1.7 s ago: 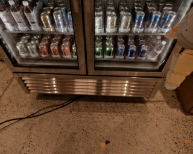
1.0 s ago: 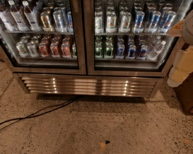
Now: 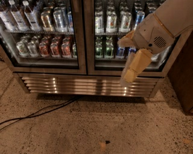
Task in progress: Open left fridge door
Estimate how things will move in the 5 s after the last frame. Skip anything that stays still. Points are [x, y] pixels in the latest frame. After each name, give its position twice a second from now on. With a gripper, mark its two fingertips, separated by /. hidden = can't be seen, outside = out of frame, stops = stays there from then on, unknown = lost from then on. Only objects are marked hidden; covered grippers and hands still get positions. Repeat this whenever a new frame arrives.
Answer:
robot gripper: [119, 43]/[123, 85] [112, 49]/[121, 87] [106, 55]/[119, 89] [104, 54]/[119, 88] [106, 35]/[135, 77] [109, 17]/[148, 66] [113, 19]/[140, 70] [118, 21]/[131, 75] [118, 20]/[126, 75] [116, 18]/[121, 73] [115, 16]/[113, 70]

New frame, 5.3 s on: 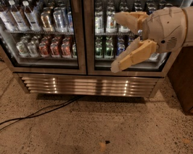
steel-framed glass fridge door: [43, 35] [43, 35] [43, 35] [43, 35] [43, 35] [49, 38] [60, 39] [76, 39] [66, 42] [59, 46] [64, 49]
robot gripper: [115, 17]/[113, 70] [113, 19]/[112, 66] [112, 15]/[106, 57] [111, 13]/[102, 49] [110, 11]/[98, 42] [111, 11]/[98, 42] [111, 11]/[98, 42] [111, 11]/[98, 42] [110, 11]/[98, 42] [110, 11]/[97, 42] [112, 11]/[99, 41]

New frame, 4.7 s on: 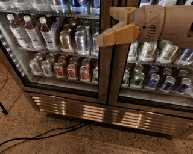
steel-framed glass fridge door: [59, 48] [66, 50] [69, 50] [69, 50] [66, 49] [63, 48] [50, 51] [47, 55] [72, 54] [66, 53] [37, 47]
robot gripper: [110, 11]/[97, 42] [113, 12]/[99, 41] [115, 12]/[100, 41] [114, 12]/[97, 33] [109, 14]/[97, 28] [102, 18]/[98, 24] [99, 19]/[98, 23] stops

